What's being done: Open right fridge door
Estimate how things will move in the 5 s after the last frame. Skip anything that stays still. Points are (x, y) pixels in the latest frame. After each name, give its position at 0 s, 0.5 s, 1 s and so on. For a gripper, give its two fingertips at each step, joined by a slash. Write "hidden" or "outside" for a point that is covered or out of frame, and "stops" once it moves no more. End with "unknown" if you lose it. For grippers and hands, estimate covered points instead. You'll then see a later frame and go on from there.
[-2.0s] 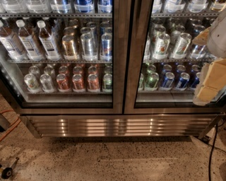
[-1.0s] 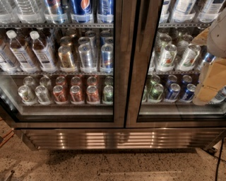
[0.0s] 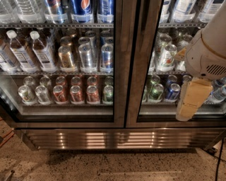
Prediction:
robot gripper: (175, 58)/(182, 120) (172, 58)/(182, 120) (167, 60)/(181, 120) (162, 61)/(178, 120) (157, 61)/(174, 121) (139, 63)/(159, 127) (133, 63)/(153, 129) (137, 66)/(160, 130) (137, 67)/(162, 130) (135, 67)/(162, 129) (133, 67)/(160, 128)

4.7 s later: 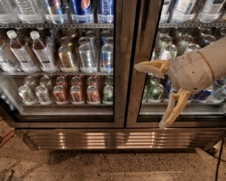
steel-framed glass fridge door: (179, 65) (179, 65) (179, 65) (179, 65) (179, 65) (179, 65) (179, 65) (176, 64) (169, 62) (162, 59) (160, 59)
robot gripper: (135, 66)/(161, 128) (132, 67)/(160, 128) (132, 66)/(157, 128) (134, 64)/(154, 129) (135, 63)/(151, 130) (135, 58)/(151, 128) (135, 52)/(151, 125) (135, 49)/(151, 123) stops

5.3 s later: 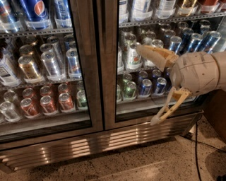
steel-framed glass fridge door: (160, 59) (161, 64) (162, 65) (162, 65) (162, 65) (173, 70) (177, 72) (177, 72) (177, 72) (177, 71) (174, 66)
robot gripper: (136, 49)/(152, 124) (135, 49)/(151, 124) (133, 44)/(148, 115) (130, 37)/(144, 102) (129, 34)/(142, 97) (130, 39)/(143, 96) (129, 42)/(138, 85) (128, 43)/(130, 68) (127, 46)/(129, 55) (129, 54)/(129, 58) (131, 53)/(129, 57)

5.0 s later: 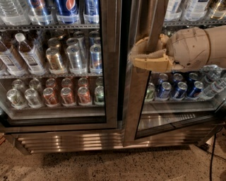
steel-framed glass fridge door: (174, 66) (164, 62) (143, 61) (131, 62) (132, 62) (133, 62) (135, 63) (137, 64) (147, 67) (162, 66) (182, 57)
robot gripper: (131, 53)/(129, 57) (129, 52)/(126, 64) (126, 59)/(125, 67) (125, 67)/(123, 72) (117, 85)/(116, 89) (115, 90)/(114, 94) (113, 93)/(112, 98) (112, 113)/(111, 118) (115, 135)/(114, 141) (116, 147)/(115, 153) (116, 147)/(115, 152)

